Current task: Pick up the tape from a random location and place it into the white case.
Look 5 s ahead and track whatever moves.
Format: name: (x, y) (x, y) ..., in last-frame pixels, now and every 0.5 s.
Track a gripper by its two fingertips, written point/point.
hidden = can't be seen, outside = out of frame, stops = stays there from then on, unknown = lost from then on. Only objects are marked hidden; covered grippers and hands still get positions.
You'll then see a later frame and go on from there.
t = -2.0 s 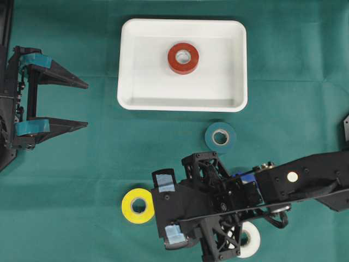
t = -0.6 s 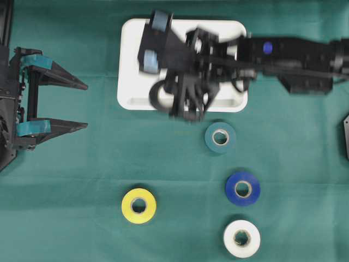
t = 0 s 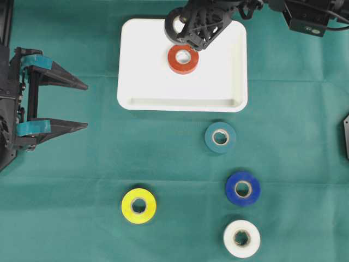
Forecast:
black tape roll: (179, 26) (206, 31) (223, 34) (223, 34) (224, 34) (223, 35) (219, 50) (218, 64) (218, 68) stops
robot's right gripper: (180, 18)/(187, 7) (198, 26)/(205, 15) (225, 25)/(232, 15) (224, 25)/(231, 15) (224, 25)/(231, 14) (223, 25)/(231, 15) (217, 45)/(223, 36) (216, 62)/(222, 53) (212, 65)/(224, 48) (208, 62)/(226, 37) (212, 38)/(233, 8)

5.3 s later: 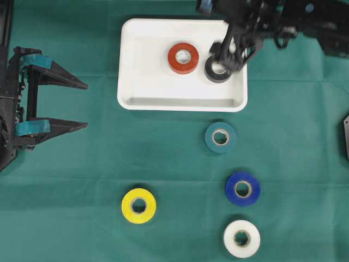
robot's left gripper: (87, 85)/(86, 128) (87, 85)/(86, 128) (86, 85)/(85, 129) (86, 85)/(85, 128) (86, 85)/(85, 128) (86, 86)/(85, 129) (86, 89)/(84, 132) (86, 128)/(74, 174) (92, 131)/(80, 175) (138, 139)/(128, 185) (206, 150)/(197, 199)
robot's right gripper: (206, 50)/(225, 19) (186, 106)/(197, 69) (206, 105)/(216, 65) (263, 102)/(269, 58) (275, 119)/(278, 78) stops

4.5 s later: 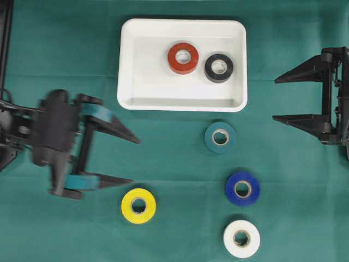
robot's left gripper: (138, 139)/(128, 185) (206, 150)/(197, 199) (256, 152)/(249, 202) (271, 149)/(265, 199) (271, 150)/(267, 198) (268, 151)/(265, 196) (268, 149)/(265, 195) (268, 150)/(265, 195) (262, 156)/(259, 197) (250, 160)/(248, 196) (245, 158)/(244, 192)

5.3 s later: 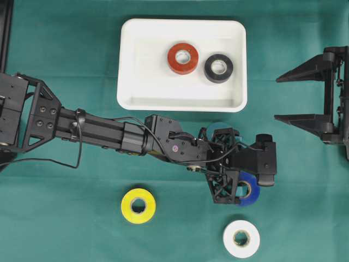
blue tape roll: (243, 188) (243, 185) (238, 193) (247, 192) (255, 192) (257, 193) (258, 193) (252, 193) (215, 190) (152, 181) (110, 166)
robot's left gripper: (245, 162)/(244, 190) (245, 173)/(245, 183) (244, 178)/(243, 187) (252, 173)/(252, 184) (262, 170)/(261, 183) (264, 171)/(263, 184) (264, 171)/(263, 184) (261, 170)/(260, 183) (223, 168)/(221, 181) (154, 158)/(151, 172) (104, 140)/(102, 153)

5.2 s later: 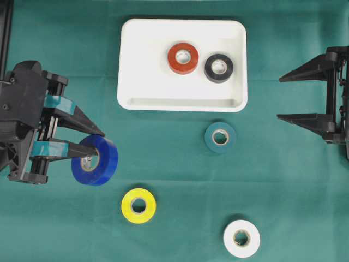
blue tape roll: (94, 160) (105, 119) (116, 78) (128, 34) (131, 25) (130, 27) (130, 28) (136, 47) (144, 58) (147, 64) (147, 68)
robot's left gripper: (103, 137)/(101, 150) (105, 137)/(102, 150) (115, 74)/(117, 85) (122, 15)/(127, 25) (124, 7)/(130, 15) (123, 9)/(129, 18) (122, 10)/(128, 19) (128, 31)/(132, 39) (138, 45)/(143, 52) (140, 49)/(144, 56) (136, 43)/(148, 62)

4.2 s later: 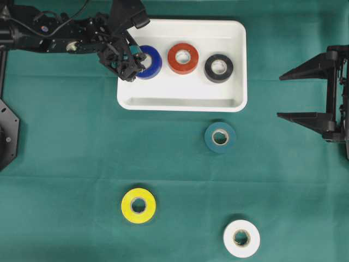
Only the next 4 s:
blue tape roll: (146, 62) (147, 66) (148, 69) stops
robot's left gripper: (139, 48)/(143, 55) (140, 49)/(144, 56) (135, 41)/(150, 64) (132, 38)/(148, 62) (125, 21)/(141, 48) (133, 41)/(145, 72) (145, 92)/(148, 129) (139, 86)/(140, 125) (106, 76)/(107, 118)
robot's right gripper: (279, 117)/(282, 76) (279, 117)/(282, 76) (279, 117)/(282, 76) (279, 117)/(283, 76) (280, 117)/(283, 76) (280, 117)/(283, 76) (279, 117)/(283, 76) (280, 115)/(283, 74) (293, 109)/(297, 66)

